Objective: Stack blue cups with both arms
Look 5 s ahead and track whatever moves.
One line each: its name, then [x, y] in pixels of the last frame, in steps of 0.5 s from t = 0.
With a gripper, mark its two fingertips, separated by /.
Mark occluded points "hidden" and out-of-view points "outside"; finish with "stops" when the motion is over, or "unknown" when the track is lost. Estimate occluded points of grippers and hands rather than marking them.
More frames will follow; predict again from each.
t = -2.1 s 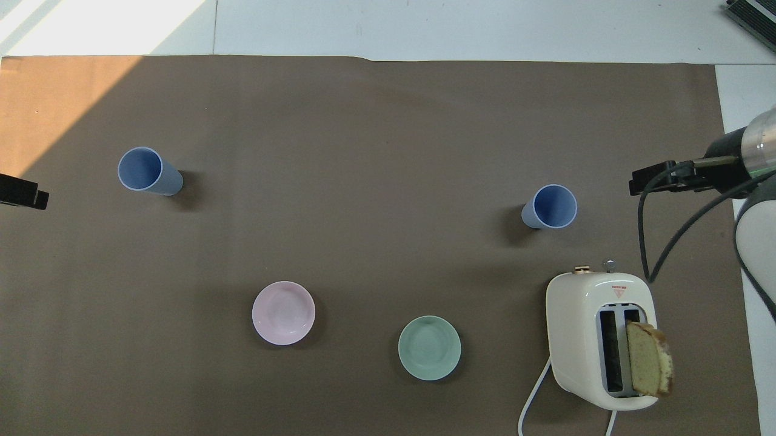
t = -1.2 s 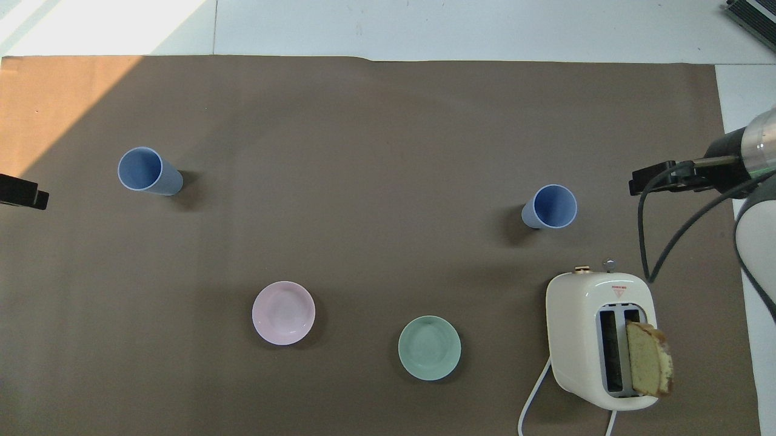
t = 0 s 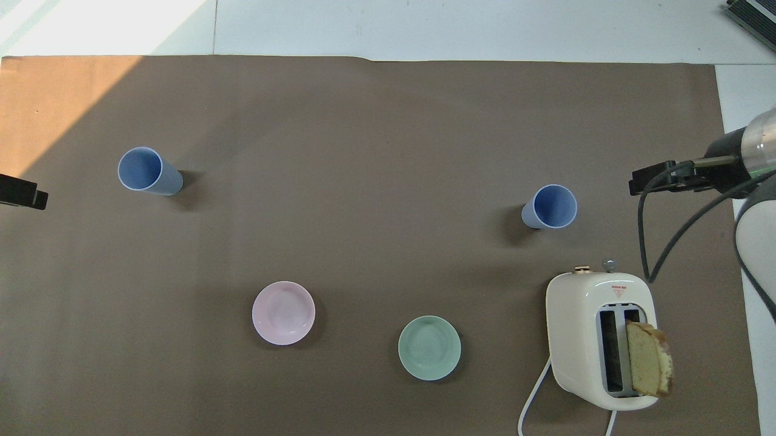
blue cup: [149, 171] [149, 171] [149, 171] [149, 171] [149, 171] [149, 171] [149, 171] [149, 171] [150, 171] [158, 170] [258, 188]
robot's left gripper: [37, 200]/outside [37, 200]/outside [37, 199]/outside [33, 187]/outside [71, 173]/[7, 168] [97, 146]/[39, 141] [122, 150]/[71, 147] [139, 163]/[93, 161] [130, 167]/[120, 166] [131, 166]/[128, 166] [239, 187]/[237, 187]

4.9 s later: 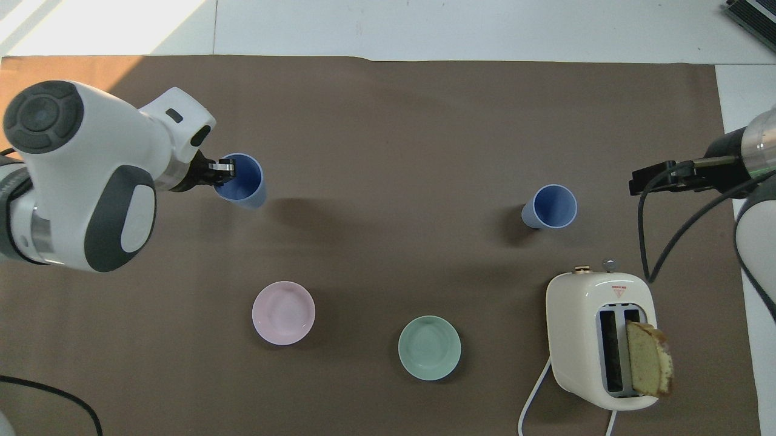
blue cup: [241, 180] [319, 218] [344, 218] [359, 219] stops
blue cup: [549, 207] [549, 207] [549, 207] [549, 207] [549, 207] [549, 207] [549, 207] [554, 205] [538, 195] [464, 187] [381, 197]
robot's left gripper: [216, 179]/[213, 179] [297, 219]/[294, 219] [325, 222]/[322, 223] [352, 206]/[324, 219] [295, 188]/[245, 199] [174, 174]/[113, 177] [86, 176]/[18, 174] [53, 190]/outside stops
robot's right gripper: [693, 185]/[634, 188] [693, 185]/[634, 188] [693, 183]/[634, 187] [674, 179]/[617, 183] [624, 195]/[576, 198] [602, 208]/[558, 211] [583, 208]/[554, 211] [569, 206]/[567, 207] [568, 194]/[565, 195] [484, 185]/[481, 185] [401, 205]/[398, 205]

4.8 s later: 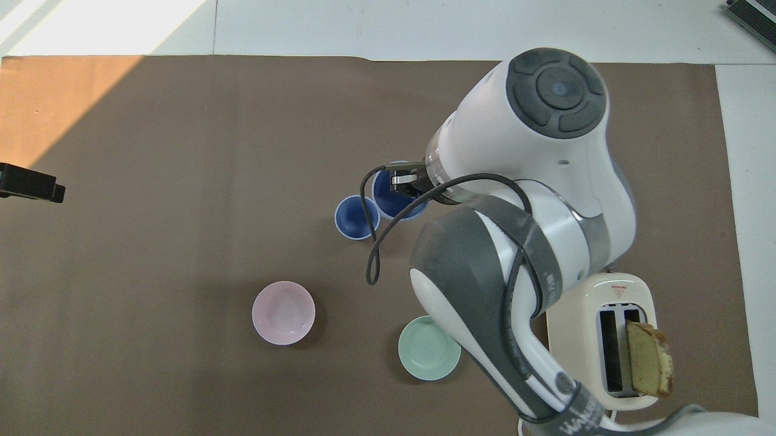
blue cup: [399, 191] [349, 207] [353, 205] [351, 212] [354, 214] stops
robot's right gripper: [426, 195]/[423, 195] [374, 211]/[371, 211] [378, 207]/[376, 207] [382, 210]/[378, 210] [409, 205]/[368, 205] [517, 162]/[465, 171] [619, 155]/[559, 166] [654, 171]/[593, 176] [646, 194]/[587, 199] stops

